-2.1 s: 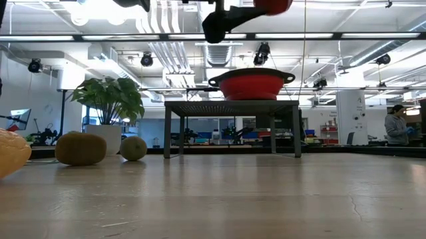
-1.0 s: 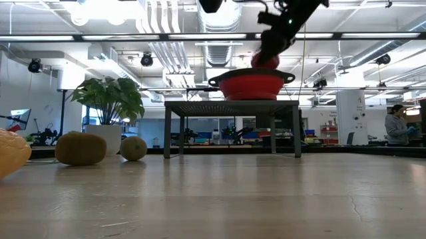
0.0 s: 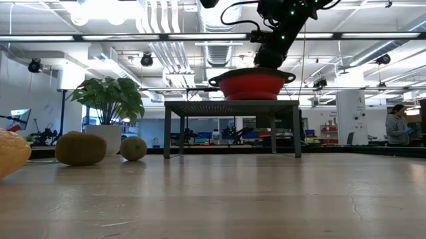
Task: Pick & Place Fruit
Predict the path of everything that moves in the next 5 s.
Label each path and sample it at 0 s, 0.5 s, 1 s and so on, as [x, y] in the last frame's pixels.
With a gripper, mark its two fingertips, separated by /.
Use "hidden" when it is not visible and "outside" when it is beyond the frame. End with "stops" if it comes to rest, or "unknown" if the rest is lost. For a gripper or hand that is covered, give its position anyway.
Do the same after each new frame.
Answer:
greenish-brown kiwi: [133, 149] [133, 149] [133, 149] [133, 149] [133, 149] [133, 149] [133, 149] [133, 149] [133, 149] [134, 149] [137, 137]
robot's left gripper: outside outside outside outside [198, 10]/outside [150, 51]/[147, 56] [146, 85]/[126, 101] [145, 116]/[111, 127] [148, 134]/[116, 144] [146, 139]/[120, 146] [144, 139]/[125, 145]
robot's right gripper: [256, 81]/[261, 76] [257, 82]/[261, 76] [262, 70]/[266, 66] [266, 45]/[269, 48] [295, 21]/[291, 33] [317, 36]/[309, 47] [314, 37]/[306, 47] stops

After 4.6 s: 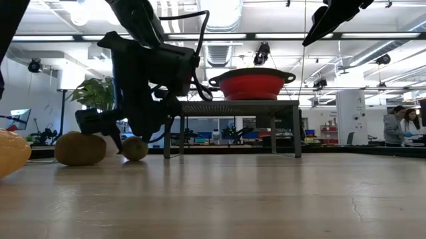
greenish-brown kiwi: [134, 149] [138, 134] [154, 93] [188, 19] [209, 0] hidden hidden hidden hidden hidden hidden
robot's left gripper: [145, 139]/[121, 146] [144, 135]/[125, 142] [153, 88]/[144, 96] [182, 26]/[187, 20] outside outside outside outside outside outside outside
robot's right gripper: [313, 37]/[304, 46] [313, 37]/[304, 46] [314, 38]/[303, 45] [306, 33]/[299, 44] [292, 21]/[282, 33] outside outside outside outside outside outside

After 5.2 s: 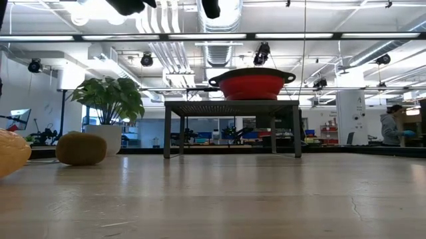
robot's left gripper: outside outside outside outside outside outside outside outside [155, 41]/[163, 28] [93, 88]/[99, 93] [75, 124]/[76, 133]
robot's right gripper: outside outside [249, 20]/[255, 15] [258, 41]/[260, 41] [240, 61]/[244, 60] [233, 73]/[238, 71] [244, 65]/[249, 62] [260, 30]/[264, 34] [280, 27]/[280, 33] [281, 30]/[280, 36] [283, 40]/[281, 44]

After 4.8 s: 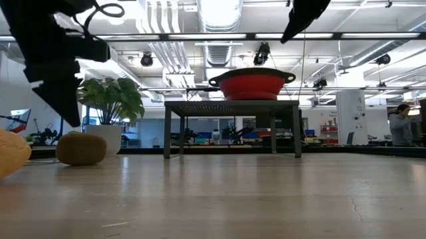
large brown kiwi: [81, 149] [81, 149] [82, 149] [83, 149] [124, 86] [164, 32] [188, 0] hidden hidden hidden [265, 4]
robot's left gripper: [76, 112]/[78, 121] [71, 139]/[72, 150] [76, 144]/[74, 156] [79, 145]/[77, 153] [119, 96]/[120, 87] [169, 16]/outside [210, 9]/outside outside [256, 1]/outside [257, 2]/outside [240, 11]/outside
robot's right gripper: [283, 38]/[282, 43] [282, 40]/[280, 44] [281, 40]/[280, 44] [284, 52]/[280, 54] [278, 40]/[268, 43] outside outside outside outside outside outside

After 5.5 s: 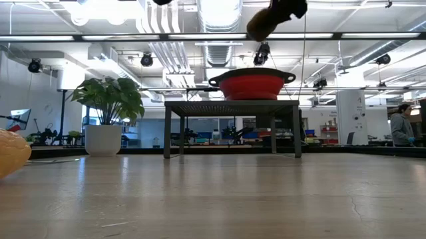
large brown kiwi: [263, 25] [267, 41] [271, 58] [265, 69] [257, 77] stops
robot's left gripper: outside outside outside outside outside outside [142, 7]/outside [118, 47]/[67, 45] [68, 98]/outside [45, 143]/outside [35, 166]/outside
robot's right gripper: [256, 28]/[257, 25] [266, 54]/[268, 54] [266, 60]/[268, 62] [265, 72]/[267, 72] [268, 53]/[271, 55] [279, 48]/[278, 51] [280, 34]/[276, 39] stops

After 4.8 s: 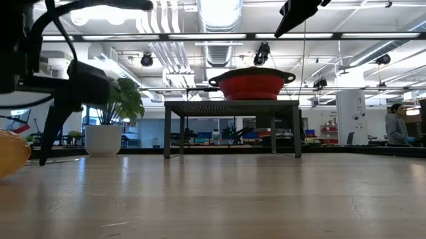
bumpy orange fruit: [4, 153] [0, 155] [37, 72] [164, 6] [212, 2] [231, 0] hidden hidden hidden hidden [260, 2]
robot's left gripper: [41, 158]/outside [26, 165]/outside [59, 131]/outside [175, 28]/[164, 23] [218, 19]/[227, 11] [235, 7]/outside outside outside outside outside outside
robot's right gripper: [277, 35]/[276, 36] [277, 37]/[276, 37] [280, 23]/[277, 26] [306, 4]/[305, 5] outside/[293, 1] outside outside outside outside outside outside

